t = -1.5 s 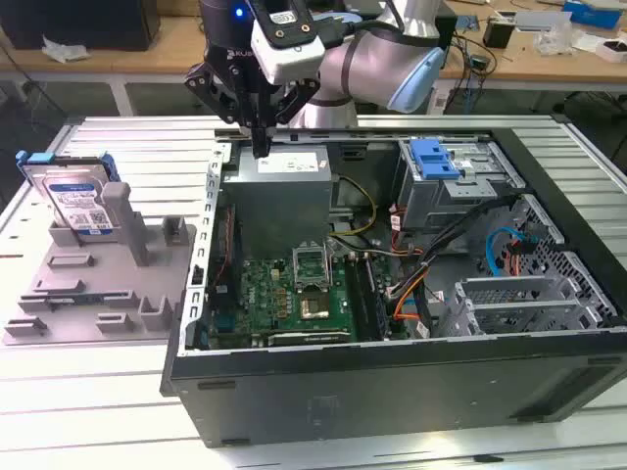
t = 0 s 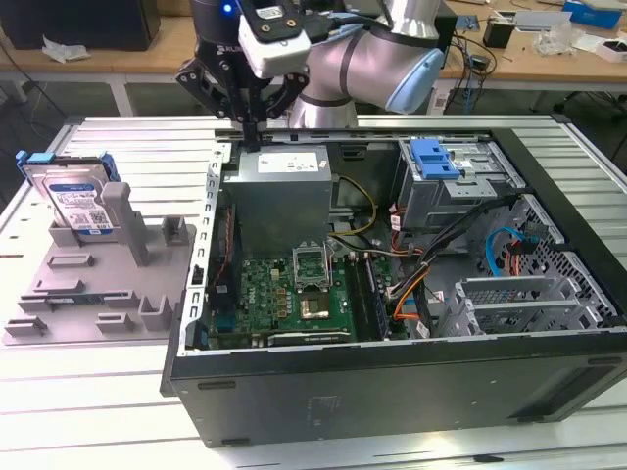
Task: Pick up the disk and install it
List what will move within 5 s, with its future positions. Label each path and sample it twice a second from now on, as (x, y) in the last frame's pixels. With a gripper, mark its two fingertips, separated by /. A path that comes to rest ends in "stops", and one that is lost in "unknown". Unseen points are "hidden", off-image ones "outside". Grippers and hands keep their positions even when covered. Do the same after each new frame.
gripper: (263, 155)/(262, 155) (237, 148)/(237, 148) (213, 147)/(212, 147) (185, 145)/(185, 145) (154, 142)/(154, 142) (135, 139)/(134, 139) (118, 137)/(117, 137) (91, 132)/(91, 132) (76, 130)/(76, 130) (64, 128)/(63, 128) (64, 128)/(63, 128)

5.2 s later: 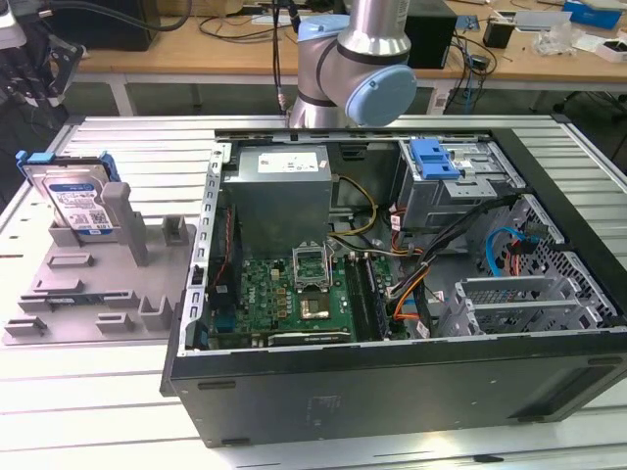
gripper: (64, 128)/(63, 128) (64, 128)/(63, 128) (62, 128)/(62, 128) (57, 128)/(56, 128) (55, 129)/(54, 129) (61, 129)/(44, 131) (68, 127)/(35, 132) (68, 126)/(34, 133) (67, 126)/(33, 135) stops

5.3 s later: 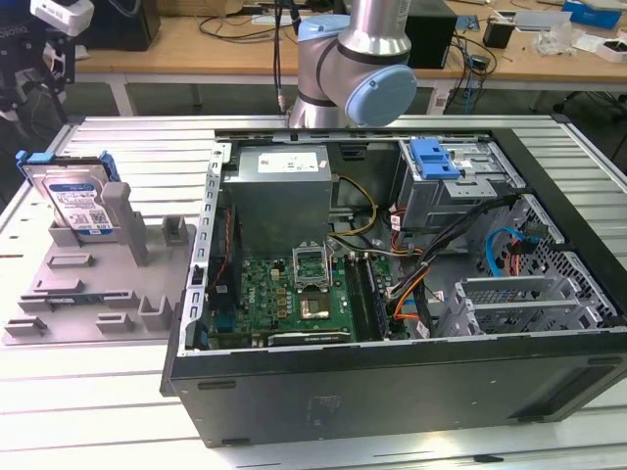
gripper: (64, 127)/(35, 140) (62, 128)/(37, 142) (60, 128)/(39, 144) (59, 129)/(41, 145) (57, 129)/(41, 146) (56, 130)/(39, 146) (54, 130)/(40, 146) (50, 131)/(36, 148) (48, 134)/(35, 150) (49, 139)/(35, 155) (49, 141)/(36, 158)

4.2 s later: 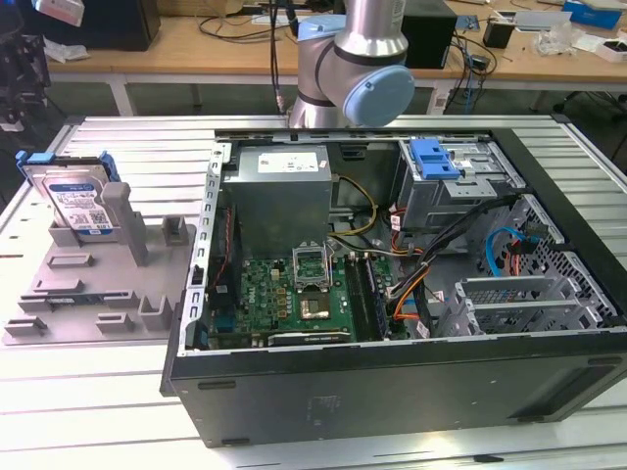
gripper: (50, 136)/(36, 153) (48, 140)/(35, 156) (50, 143)/(37, 159) (50, 145)/(39, 162) (50, 149)/(39, 165) (51, 151)/(40, 168) (53, 155)/(42, 171) (54, 157)/(44, 174) (55, 159)/(45, 176) stops

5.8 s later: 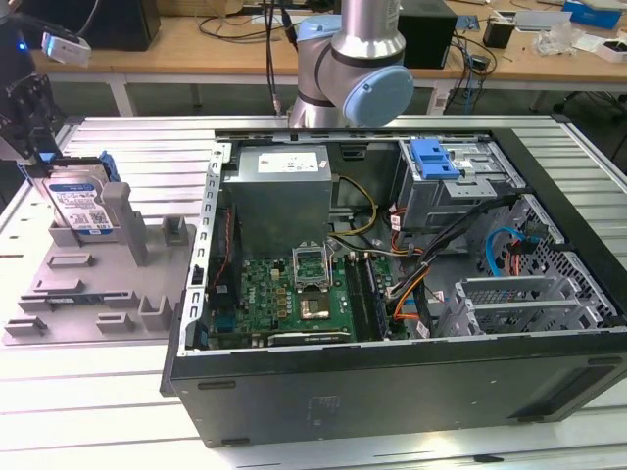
gripper: (57, 164)/(47, 182) (58, 166)/(47, 183) (58, 168)/(47, 185) (58, 168)/(48, 186) (60, 169)/(49, 187) (61, 171)/(51, 189) stops

